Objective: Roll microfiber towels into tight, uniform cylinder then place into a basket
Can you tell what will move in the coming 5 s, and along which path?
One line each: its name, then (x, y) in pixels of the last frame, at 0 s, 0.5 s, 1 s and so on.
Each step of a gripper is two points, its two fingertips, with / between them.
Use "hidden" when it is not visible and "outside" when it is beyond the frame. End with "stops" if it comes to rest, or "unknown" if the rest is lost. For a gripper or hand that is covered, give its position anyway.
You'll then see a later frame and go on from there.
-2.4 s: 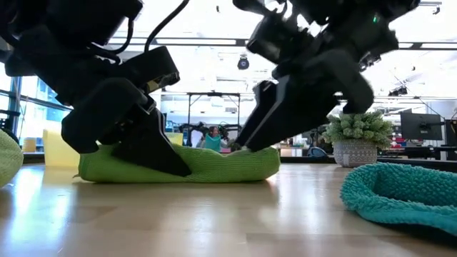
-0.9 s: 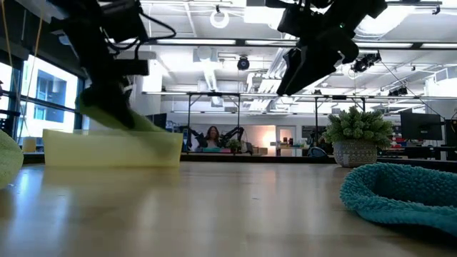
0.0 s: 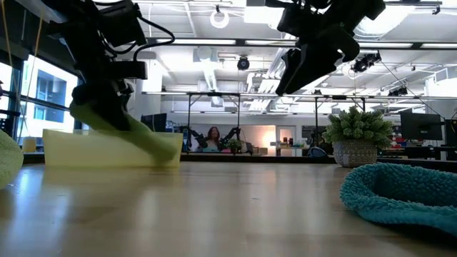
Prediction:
rolled green towel: (123, 133) (121, 136) (109, 155) stops
teal microfiber towel: (410, 196) (410, 196) (410, 196) (410, 196) (410, 196) (410, 196) (401, 198) (365, 183) (336, 171) stops
left gripper: (128, 131)/(131, 127) (123, 132)/(128, 128) (116, 138)/(124, 136) (172, 87)/(177, 77) (228, 36)/(230, 18) (239, 27)/(239, 6) (241, 20)/(238, 1) (241, 20)/(238, 1) (240, 21)/(238, 1) (240, 24)/(239, 4) (239, 27)/(240, 7)
right gripper: (287, 94)/(277, 94) (287, 94)/(277, 94) (288, 94)/(278, 94) (372, 129)/(367, 125) (456, 164)/(456, 157) outside outside outside (338, 118)/(333, 114) (385, 143)/(379, 138) (431, 167)/(424, 162)

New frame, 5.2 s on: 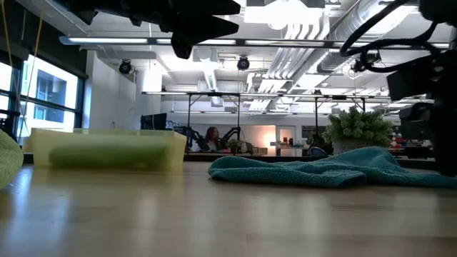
teal microfiber towel: (336, 171) (336, 171) (336, 171) (336, 171) (337, 171) (337, 167) (327, 143) (299, 116) (228, 104) (248, 91) (248, 97)
left gripper: (239, 28)/(241, 9) (239, 28)/(241, 9) (239, 28)/(241, 9) (239, 28)/(241, 9) (239, 29)/(240, 10) (239, 25)/(240, 9) (242, 10)/(241, 3) (243, 0)/(240, 0) (238, 0)/(238, 0) (245, 0)/(241, 0) (232, 3)/(232, 0)
right gripper: (450, 176)/(442, 172) (448, 176)/(440, 172) (445, 176)/(439, 172) (446, 176)/(439, 172) (454, 177)/(448, 174) (439, 158)/(439, 154) (351, 69)/(347, 65) (271, 8)/(266, 4) outside outside outside

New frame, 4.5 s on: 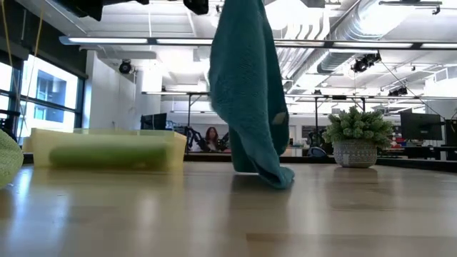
teal microfiber towel: (248, 91) (248, 97) (239, 96) (232, 99) (193, 121) (181, 134) stops
left gripper: (245, 0)/(241, 0) (232, 3)/(232, 0) (216, 51)/(211, 46) (196, 98)/(199, 92) (152, 106)/(157, 101) (144, 95)/(151, 89) stops
right gripper: outside outside outside outside (267, 32)/(264, 27) (269, 43)/(265, 39) (267, 74)/(262, 70) (261, 113)/(254, 108) (255, 152)/(246, 147) (254, 164)/(246, 159) (255, 170)/(247, 165)

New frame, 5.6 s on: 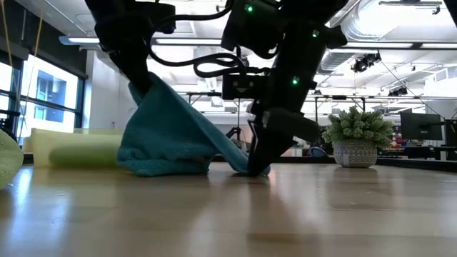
teal microfiber towel: (178, 135) (189, 129) (222, 107) (255, 93) (265, 102) (265, 118) (267, 133) (266, 132) (263, 106) (277, 74) (278, 79)
left gripper: (144, 94)/(151, 89) (156, 76)/(162, 71) (180, 43)/(186, 36) (203, 18)/(208, 12) (203, 37)/(208, 32) (191, 77)/(197, 73) (175, 110)/(181, 107) (174, 106)/(181, 103) (202, 54)/(207, 50) (213, 26)/(219, 22) (216, 26)/(221, 22)
right gripper: (255, 176)/(248, 172) (272, 138)/(266, 135) (291, 73)/(286, 70) (313, 41)/(307, 38) (332, 60)/(326, 57) (350, 90)/(344, 87) (370, 115)/(363, 112) (364, 107)/(357, 103) (321, 49)/(316, 45) (313, 17)/(308, 13) (315, 15)/(310, 11)

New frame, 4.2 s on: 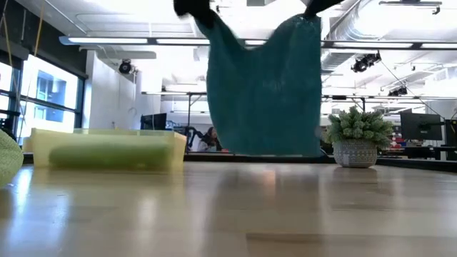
teal microfiber towel: (265, 91) (286, 63) (273, 89) (264, 92) (271, 109) (265, 128) (241, 148) (241, 163) stops
left gripper: (208, 29)/(214, 24) (216, 25)/(222, 21) (216, 27)/(221, 23) (211, 42)/(215, 39) (178, 64)/(185, 61) (153, 93)/(162, 90) (141, 129)/(148, 128) (156, 149)/(163, 148) (164, 149)/(170, 147) (167, 148)/(173, 147) (168, 148)/(174, 146)
right gripper: (308, 19)/(303, 16) (316, 15)/(311, 11) (315, 15)/(309, 11) (317, 34)/(313, 30) (365, 73)/(359, 68) (377, 104)/(370, 99) (333, 123)/(328, 119) (320, 152)/(314, 149) (311, 153)/(306, 150) (306, 152)/(301, 149) (309, 143)/(299, 139)

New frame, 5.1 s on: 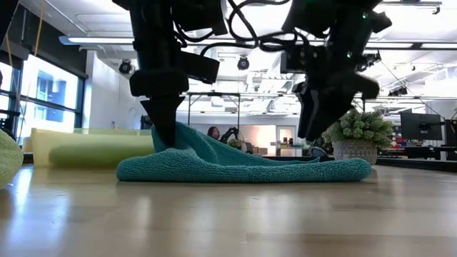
teal microfiber towel: (239, 164) (239, 166) (241, 168) (242, 170) (242, 171) (241, 172) (249, 171) (253, 171) (252, 172) (250, 175) (248, 178)
left gripper: (169, 148)/(174, 146) (165, 148)/(170, 147) (159, 147)/(164, 147) (150, 139)/(155, 138) (163, 143)/(173, 141) (143, 166)/(154, 162) (189, 157)/(196, 152) (209, 162)/(213, 157) (212, 169)/(217, 164) (222, 167)/(228, 163) (232, 165)/(239, 161)
right gripper: (310, 141)/(299, 137) (314, 154)/(304, 151) (314, 162)/(307, 159) (314, 166)/(308, 163) (319, 166)/(313, 162) (316, 169)/(307, 164) (288, 139)/(282, 136) (279, 149)/(273, 146) (283, 151)/(276, 144) (285, 127)/(278, 115) (286, 103)/(279, 85)

